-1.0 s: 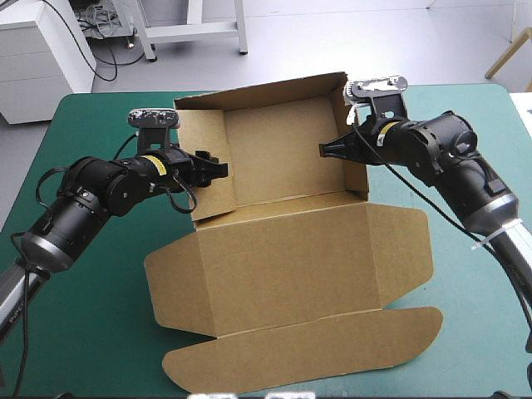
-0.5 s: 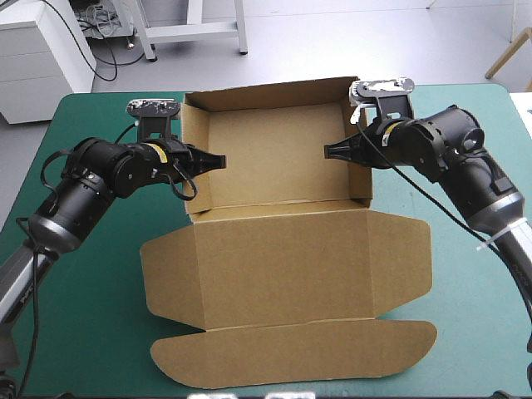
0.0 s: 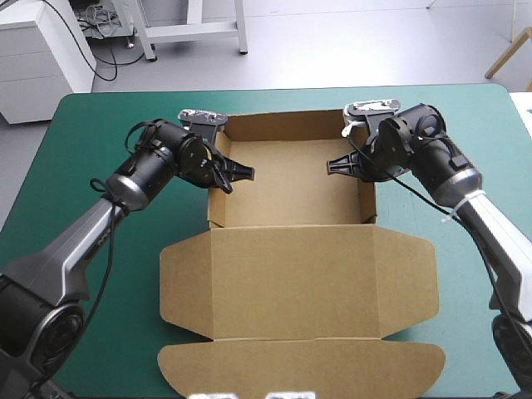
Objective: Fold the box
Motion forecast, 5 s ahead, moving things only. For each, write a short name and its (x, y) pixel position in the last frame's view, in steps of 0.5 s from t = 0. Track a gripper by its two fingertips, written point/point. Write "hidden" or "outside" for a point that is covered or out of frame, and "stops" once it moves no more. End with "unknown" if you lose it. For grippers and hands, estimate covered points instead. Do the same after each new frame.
brown cardboard box: (298, 261) (307, 273) (304, 275) (304, 275) (304, 276) (304, 276) (304, 276) (304, 276) (303, 276) (300, 276) (376, 240)
left gripper: (223, 177)/(214, 178) (235, 197)/(227, 198) (233, 197)/(225, 198) (235, 169)/(219, 170) (237, 140)/(213, 142) (232, 111)/(201, 113) (194, 82)/(163, 88) (150, 131)/(112, 127) (108, 187)/(66, 180) (71, 225)/(28, 232) (70, 236)/(27, 245)
right gripper: (357, 171)/(367, 171) (361, 187)/(371, 187) (356, 191)/(366, 190) (355, 180)/(373, 177) (353, 168)/(380, 164) (354, 161)/(387, 156) (360, 177)/(392, 171) (347, 191)/(384, 184) (341, 199)/(373, 192) (350, 198)/(365, 196) (443, 168)/(453, 169)

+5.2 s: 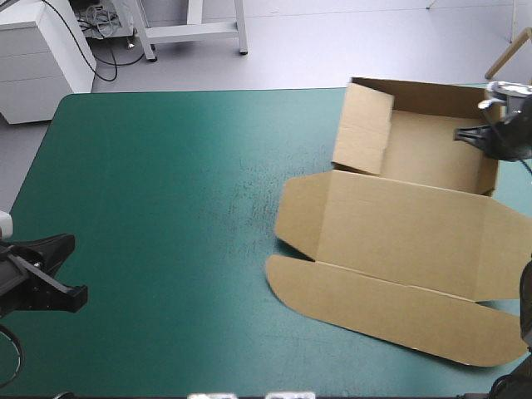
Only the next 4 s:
brown cardboard box: (412, 223) (450, 231) (453, 230) stops
left gripper: (73, 238)/(30, 246) (72, 237)/(29, 245) (71, 236)/(27, 244) (68, 235)/(25, 244) (73, 254)/(44, 258) (90, 288)/(82, 285) (104, 301)/(97, 298) (110, 304)/(104, 300) (111, 303)/(105, 299)
right gripper: (485, 155)/(495, 156) outside (527, 166)/(530, 167) (506, 153)/(524, 156) (468, 188)/(504, 187) (459, 242)/(485, 237) (463, 266)/(471, 264) (466, 279)/(474, 277) (474, 286)/(482, 284)

